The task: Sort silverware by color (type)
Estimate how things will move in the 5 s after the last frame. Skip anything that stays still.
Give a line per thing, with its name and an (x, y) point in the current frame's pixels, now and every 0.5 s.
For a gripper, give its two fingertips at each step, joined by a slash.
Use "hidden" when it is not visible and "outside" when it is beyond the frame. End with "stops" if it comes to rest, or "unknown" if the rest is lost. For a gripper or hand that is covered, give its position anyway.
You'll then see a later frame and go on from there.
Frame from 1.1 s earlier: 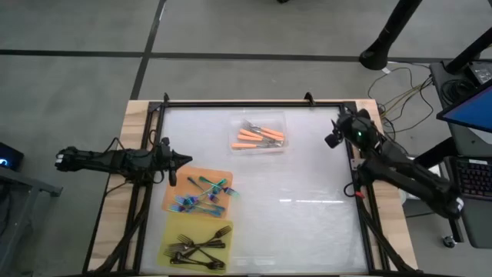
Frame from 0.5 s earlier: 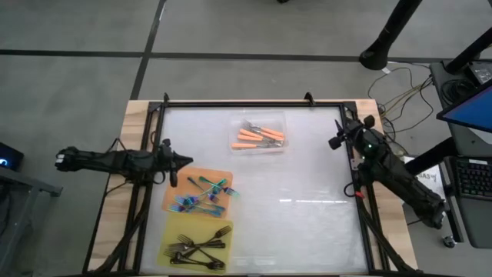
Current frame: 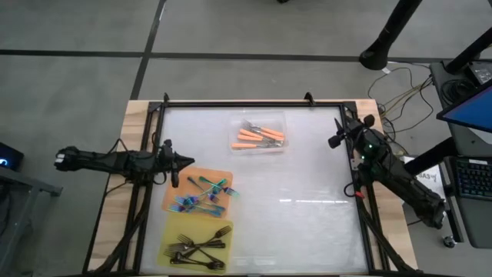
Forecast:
robot's left gripper: (194, 160)/(194, 160) (193, 155)/(193, 155) (193, 153)/(193, 153) (191, 150)/(191, 150) (191, 149)/(191, 149) stops
robot's right gripper: (333, 121)/(338, 117) (333, 121)/(339, 117) (343, 117)/(350, 114) (343, 117)/(350, 114) (343, 117)/(350, 114) (334, 112)/(340, 111) (315, 139)/(317, 132) stops

